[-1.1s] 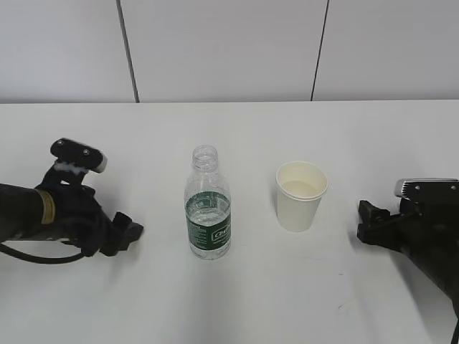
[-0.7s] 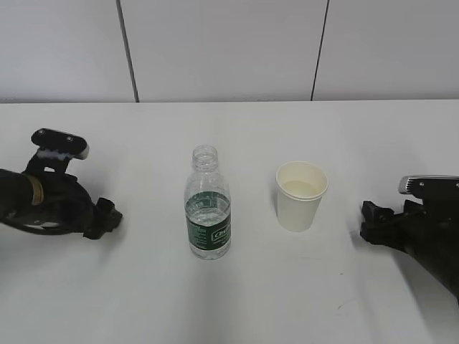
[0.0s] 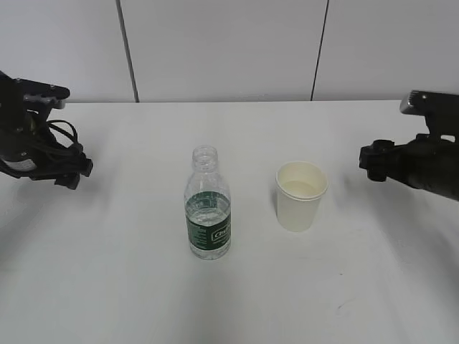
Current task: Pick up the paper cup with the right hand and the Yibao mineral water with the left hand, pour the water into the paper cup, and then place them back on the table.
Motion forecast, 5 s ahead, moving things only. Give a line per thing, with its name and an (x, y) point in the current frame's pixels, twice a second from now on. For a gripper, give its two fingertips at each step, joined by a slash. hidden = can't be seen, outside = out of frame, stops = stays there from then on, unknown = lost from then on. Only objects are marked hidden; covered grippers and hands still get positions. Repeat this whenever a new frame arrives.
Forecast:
robot's left gripper: (33, 169)/(70, 177) (25, 165)/(63, 174) (29, 147)/(67, 155) (29, 142)/(68, 150) outside/(16, 120) outside outside outside outside outside outside
robot's right gripper: (366, 153)/(403, 155) (365, 141)/(404, 142) (391, 128)/(435, 125) (406, 116)/(451, 111) (420, 116)/outside (441, 129)/outside outside outside outside outside outside

